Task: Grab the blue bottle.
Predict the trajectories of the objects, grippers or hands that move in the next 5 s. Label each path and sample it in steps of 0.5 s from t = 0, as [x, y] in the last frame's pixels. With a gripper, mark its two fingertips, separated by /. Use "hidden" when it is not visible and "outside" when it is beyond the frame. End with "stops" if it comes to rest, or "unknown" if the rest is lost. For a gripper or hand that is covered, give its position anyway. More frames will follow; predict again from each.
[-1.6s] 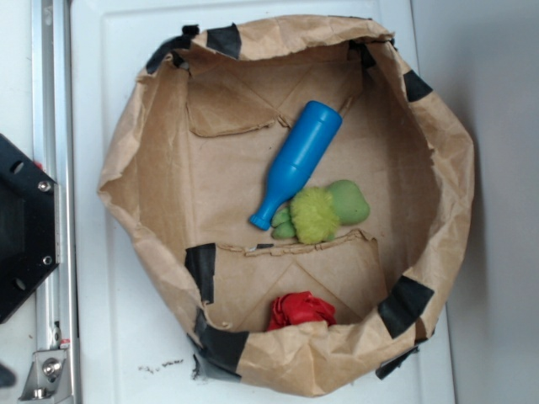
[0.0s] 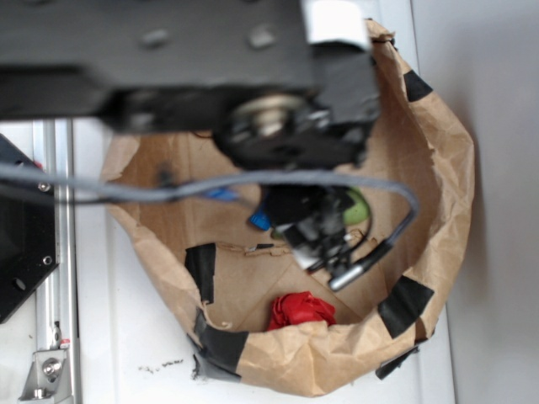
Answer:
blue plastic bottle: [298, 161] [298, 161] [298, 161] [298, 161] [298, 161] [298, 161] [289, 161] [271, 161] [269, 162] [271, 160] [280, 169]
green plush toy: [321, 212] [321, 212] [321, 212] [321, 212] [321, 212] [321, 212] [319, 216] [317, 223] [317, 221] [312, 217] [311, 216]
robot's right gripper: [254, 163]/[309, 246] [305, 147]/[357, 220] [303, 160]/[346, 233] [286, 158]/[336, 224] [278, 149]/[340, 204] [287, 114]/[346, 164] [279, 121]/[335, 169] [266, 133]/[317, 178] [268, 138]/[310, 177] [269, 141]/[305, 189] [301, 152]/[319, 235]

